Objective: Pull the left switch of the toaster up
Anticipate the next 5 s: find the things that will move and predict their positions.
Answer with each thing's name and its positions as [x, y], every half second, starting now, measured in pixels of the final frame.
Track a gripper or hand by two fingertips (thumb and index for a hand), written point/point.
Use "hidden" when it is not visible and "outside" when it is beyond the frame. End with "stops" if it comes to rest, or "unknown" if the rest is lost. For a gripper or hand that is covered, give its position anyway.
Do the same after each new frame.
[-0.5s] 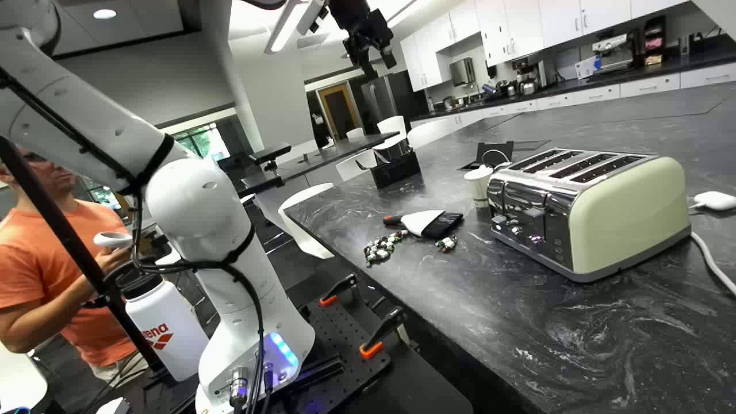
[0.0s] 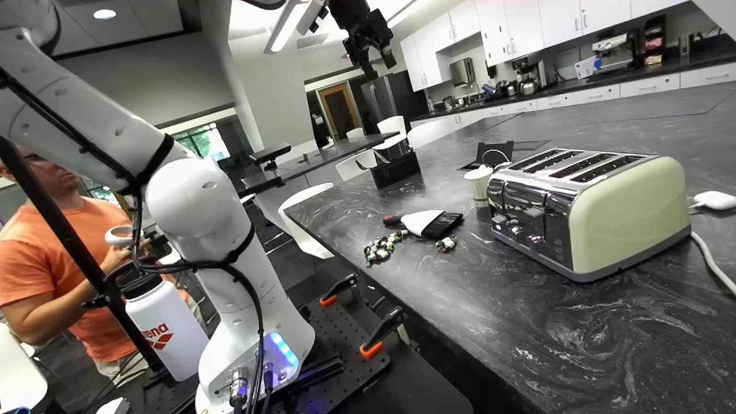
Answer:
operator's hand: [122, 240]/[143, 245] [120, 269]/[139, 276] [118, 298]/[136, 306] [108, 287]/[127, 294] [113, 303]/[129, 310] [118, 318]/[132, 325] [126, 329]/[137, 336] [133, 328]/[144, 335] [133, 296]/[149, 301] stops
gripper: [393, 67]/[374, 78] [405, 83]/[387, 90] [419, 141]/[406, 131] [425, 180]/[417, 163] [424, 183]/[420, 168] [436, 194]/[436, 191] [436, 203]/[436, 203] [461, 210]/[462, 210] [467, 215]/[467, 215] [473, 228]/[473, 228] [484, 233]/[484, 233]

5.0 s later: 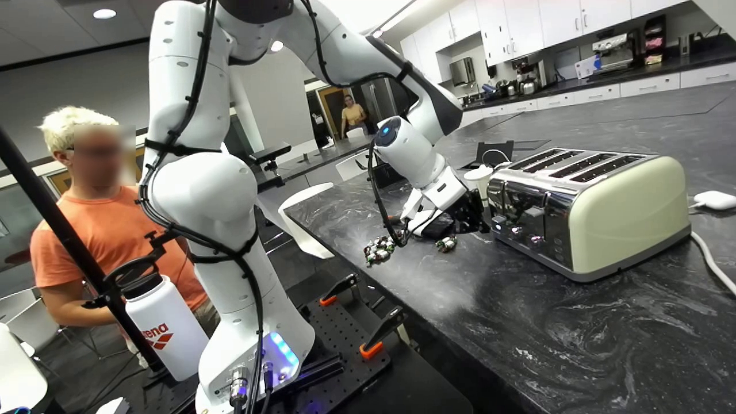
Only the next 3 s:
black toaster lever: [499, 219] [499, 219] [499, 219] [498, 208] [497, 202] stops
operator's hand: [135, 296]/[151, 301] [135, 296]/[151, 302] [136, 297]/[152, 302] [135, 295]/[151, 301] [129, 282]/[145, 288] [115, 250]/[130, 256] [104, 238]/[121, 245]
gripper: [484, 233]/[484, 233] [485, 235]/[485, 235] [490, 229]/[490, 229] [490, 234]/[490, 234] [493, 230]/[493, 230] [485, 218]/[485, 218] [461, 199]/[461, 199]

